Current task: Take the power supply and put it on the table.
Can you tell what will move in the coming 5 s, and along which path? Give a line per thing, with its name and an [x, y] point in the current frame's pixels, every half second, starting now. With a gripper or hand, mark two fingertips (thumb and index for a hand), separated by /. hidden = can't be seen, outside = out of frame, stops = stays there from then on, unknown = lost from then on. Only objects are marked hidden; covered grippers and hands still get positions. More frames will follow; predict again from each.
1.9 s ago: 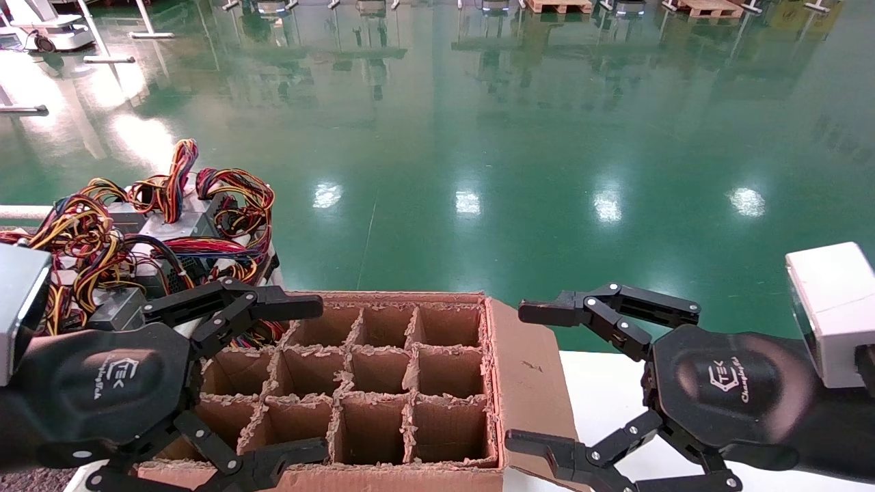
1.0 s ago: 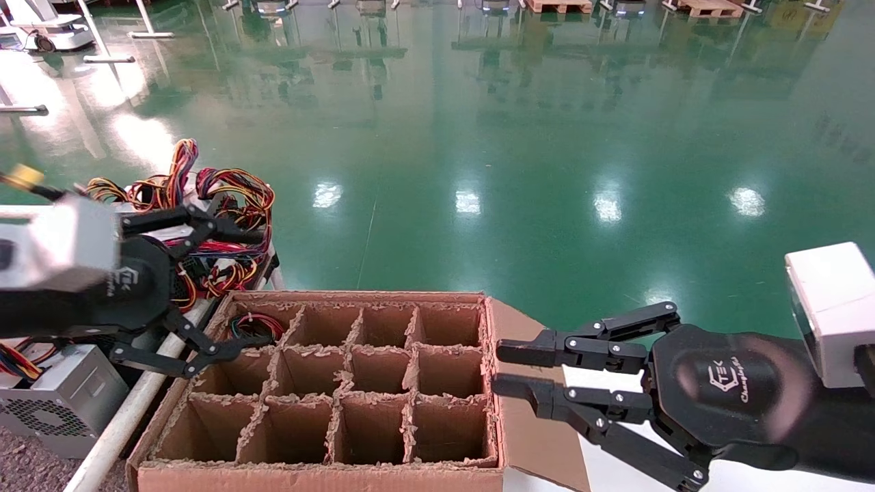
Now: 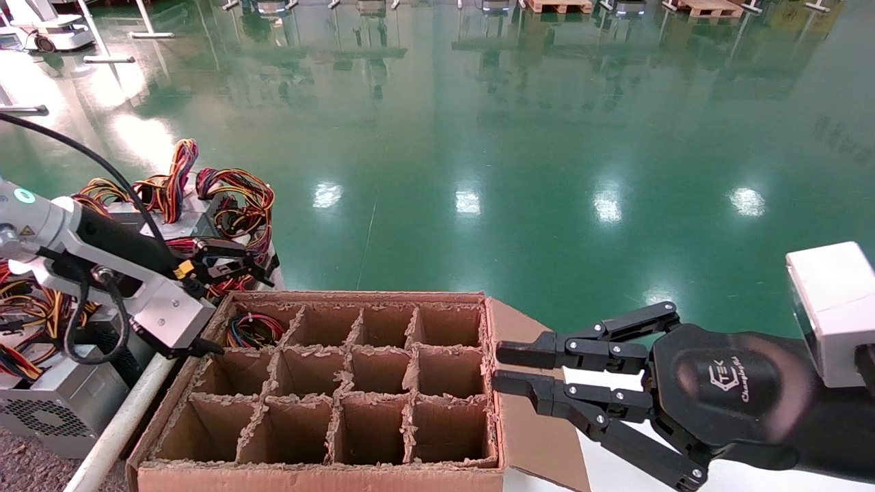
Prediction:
grey power supply with coloured cables: [262, 353] [262, 353] [261, 354] [260, 357] [260, 357] [260, 357] [261, 357] [261, 357] [265, 347] [271, 331] [270, 281]
robot's left gripper: [248, 327]/[284, 278] [244, 321]/[281, 277] [254, 328]/[290, 284] [249, 344]/[287, 301] [248, 349]/[286, 306] [259, 355]/[293, 320] [259, 348]/[278, 329] [270, 344]/[275, 338] [272, 320]/[274, 317] [278, 281]/[279, 277] [264, 213]/[264, 209]
robot's right gripper: [538, 357]/[539, 347] [540, 374]/[543, 332] [550, 399]/[554, 314] [559, 413]/[562, 306] stops

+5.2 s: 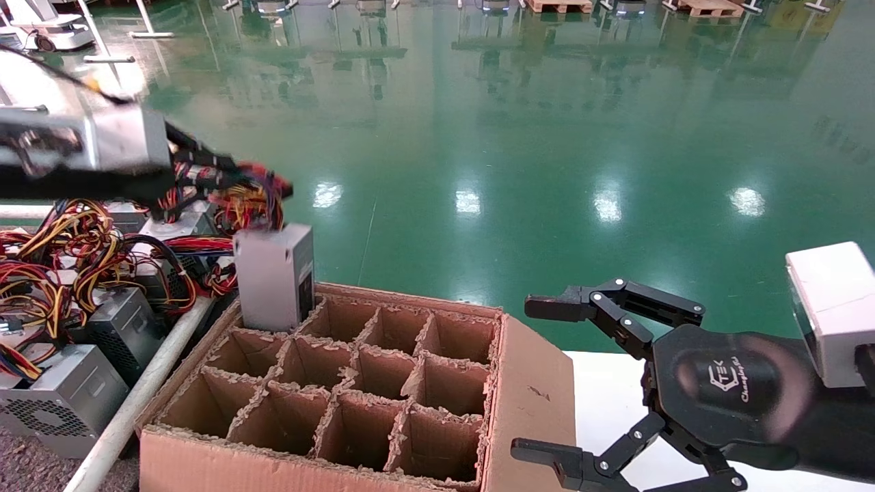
grey power supply with coloured cables: [269, 257] [284, 98] [161, 27] [16, 41] hidden hidden hidden hidden hidden hidden hidden
hand on the left: outside outside outside outside outside [366, 38]/[360, 46] [474, 44]/[471, 52] [506, 71]/[502, 75] outside outside outside
hand on the right: outside outside outside outside [187, 74]/[180, 83] [277, 81]/[271, 89] [420, 93]/[412, 102] [712, 51]/[707, 64] [778, 68]/[779, 81] [844, 85]/[850, 98] outside
robot's left gripper: [260, 168]/[259, 163] outside outside outside outside outside outside outside outside outside outside

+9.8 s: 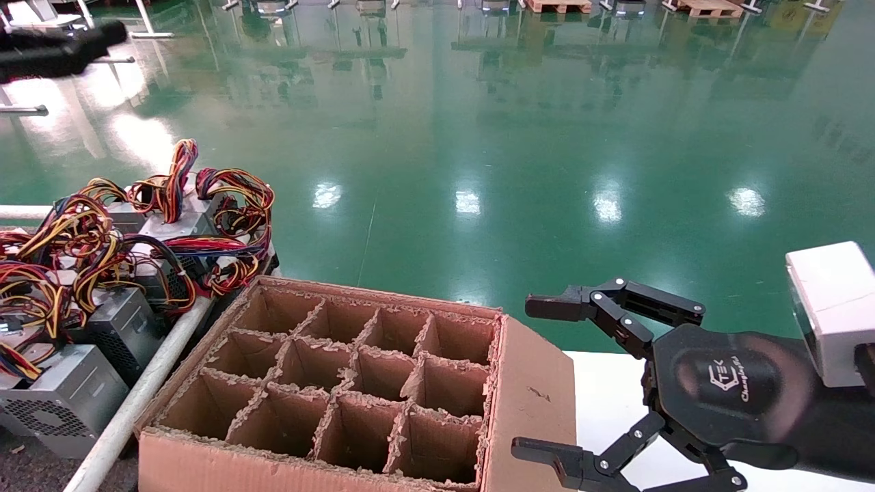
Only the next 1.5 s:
robot's left gripper: [99, 5]/outside [219, 119]/[172, 61] [308, 295]/[289, 213] [332, 446]/[333, 325]

